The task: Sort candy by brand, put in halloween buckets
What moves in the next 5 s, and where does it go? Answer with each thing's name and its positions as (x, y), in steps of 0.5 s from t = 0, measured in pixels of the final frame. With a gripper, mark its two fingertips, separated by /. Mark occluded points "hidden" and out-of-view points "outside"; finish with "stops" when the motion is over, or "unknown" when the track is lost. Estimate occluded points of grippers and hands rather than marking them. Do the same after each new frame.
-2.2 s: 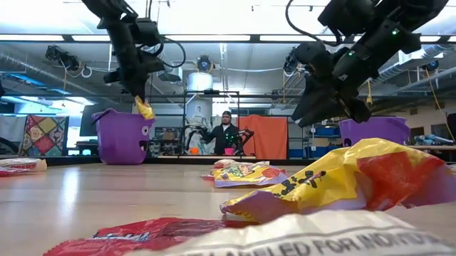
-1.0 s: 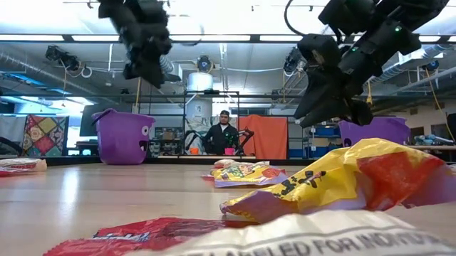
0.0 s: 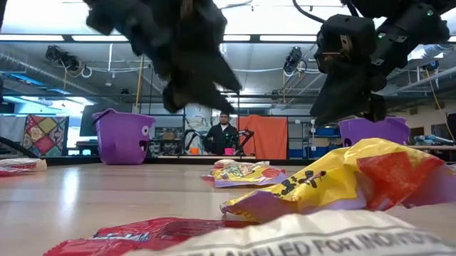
yellow candy packet: (249, 175) (247, 174) (238, 156) (212, 124) (174, 110) (149, 112) (135, 114) (120, 112) hidden hidden hidden
purple bucket with white eyes: (124, 138) (124, 138) (124, 138) (124, 138) (124, 138) (122, 138) (116, 137) stops
robot's left gripper: (232, 113)/(239, 93) (225, 183)/(228, 182) (223, 179)/(223, 178) (200, 102)/(200, 101) (165, 104)/(166, 103) (142, 111)/(144, 111) (127, 114)/(129, 114) (115, 109)/(118, 109) (110, 106)/(117, 107) (148, 71)/(153, 66) (194, 28)/(194, 14)
robot's right gripper: (315, 113)/(320, 122) (321, 112)/(326, 121) (323, 115)/(327, 124) (316, 119)/(321, 127) (311, 118)/(317, 126) (311, 118)/(317, 126) (308, 117)/(314, 125) (308, 117)/(314, 124) (310, 117)/(316, 125) (305, 116)/(311, 124) (300, 120)/(306, 126)

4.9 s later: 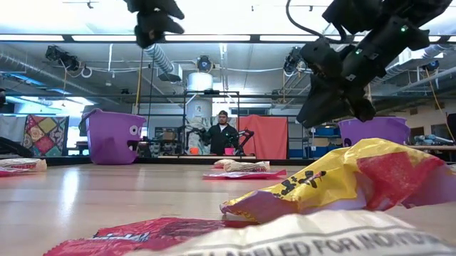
yellow candy packet: (348, 182) (348, 182) (348, 182) (323, 183) (299, 186) (262, 143) (221, 88) (188, 76) (160, 92) (132, 109) hidden
robot's left gripper: (184, 32)/(184, 19) (249, 32)/(248, 8) (299, 68)/(295, 29) (295, 187)/(292, 181) (243, 235)/(241, 236) (269, 132)/(269, 132) (223, 59)/(223, 59) (179, 81)/(179, 81) (148, 95)/(148, 95) (130, 108)/(130, 108) (119, 115)/(121, 114)
robot's right gripper: (300, 120)/(306, 126) (302, 120)/(308, 126) (314, 118)/(319, 125) (327, 116)/(331, 125) (336, 112)/(339, 121) (330, 111)/(334, 119) (317, 109)/(324, 116) (282, 129)/(290, 138) (273, 141)/(282, 150) (262, 123)/(267, 131) (259, 119)/(262, 127)

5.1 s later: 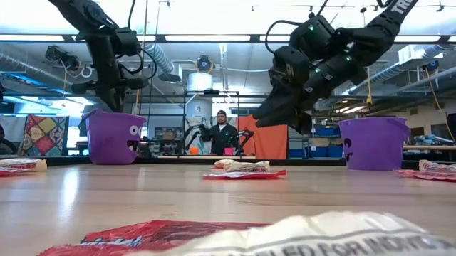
robot's left gripper: (118, 115)/(121, 115) (121, 115)/(131, 113) (182, 79)/(187, 72) (204, 74)/(208, 67) (208, 82)/(213, 74) (218, 82)/(220, 78) (231, 100)/(231, 99) (230, 132)/(231, 131) (233, 145)/(239, 140) (217, 163)/(223, 162) (224, 178)/(226, 177)
robot's right gripper: (256, 115)/(259, 123) (238, 91)/(240, 97) (244, 100)/(246, 105) (269, 123)/(271, 128) (274, 104)/(274, 104) (299, 99)/(299, 99) (320, 97)/(320, 98) (343, 102)/(344, 103) (338, 103)/(338, 104) stops

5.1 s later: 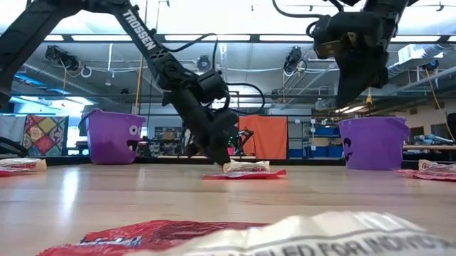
red candy packet: (231, 165) (267, 129) (306, 111) (334, 105) hidden hidden hidden hidden hidden hidden hidden
robot's left gripper: (229, 173)/(229, 173) (257, 120)/(257, 120) (292, 112)/(292, 112) (326, 105)/(326, 105) (339, 102)/(339, 101) (338, 102)/(346, 95) (313, 111)/(318, 106) (271, 127)/(275, 123) (223, 105)/(224, 102) (166, 111)/(167, 108) (56, 142)/(53, 140)
robot's right gripper: (342, 106)/(342, 107) (351, 110)/(352, 110) (339, 26)/(339, 26) (337, 18)/(337, 18) (339, 18)/(339, 19) (339, 18)/(339, 19) (340, 21)/(341, 22) (346, 29)/(346, 29) (347, 49)/(348, 49) (336, 52)/(336, 52) (314, 46)/(315, 46)

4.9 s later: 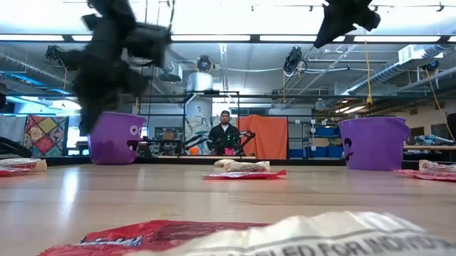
red candy packet: (10, 172) (10, 172) (13, 171) (132, 136) (251, 101) (313, 85) (334, 81) (348, 73) (333, 126) (318, 164) (315, 166)
robot's left gripper: (85, 134)/(83, 132) (3, 172)/outside (13, 178)/(7, 178) (153, 123)/(153, 123) (264, 78)/(264, 77) (321, 70)/(321, 70) (336, 62)/(337, 62) (345, 61)/(345, 61) (340, 83)/(342, 80) (352, 83)/(355, 75) (334, 91)/(334, 84)
robot's right gripper: (316, 47)/(317, 47) (314, 46)/(315, 46) (313, 45)/(314, 46) (311, 43)/(312, 44) (323, 34)/(324, 36) (361, 43)/(362, 44) (340, 28)/(341, 29) outside outside outside (326, 2)/(327, 3)

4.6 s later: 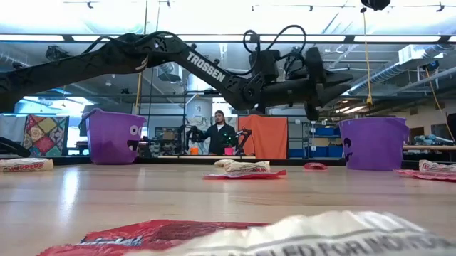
red candy packet: (315, 166) (315, 166) (315, 166) (315, 166) (315, 166) (315, 166) (315, 166) (315, 165) (308, 146) (337, 104) (363, 94)
robot's left gripper: (351, 83)/(352, 74) (333, 86)/(333, 81) (302, 91)/(302, 91) (266, 87)/(266, 87) (241, 66)/(241, 66) (228, 30)/(228, 30) (227, 31)/(227, 30) (226, 38)/(226, 38) (206, 49)/(206, 49) (210, 85)/(210, 84) (204, 100)/(205, 99)
robot's right gripper: outside (327, 4)/(327, 5) (336, 30)/(337, 31) (325, 59)/(329, 62) (319, 98)/(321, 98) (307, 143)/(307, 141) (320, 170)/(318, 167) (318, 170)/(318, 170) (313, 131)/(313, 131) (336, 79)/(336, 79) (365, 76)/(365, 76)

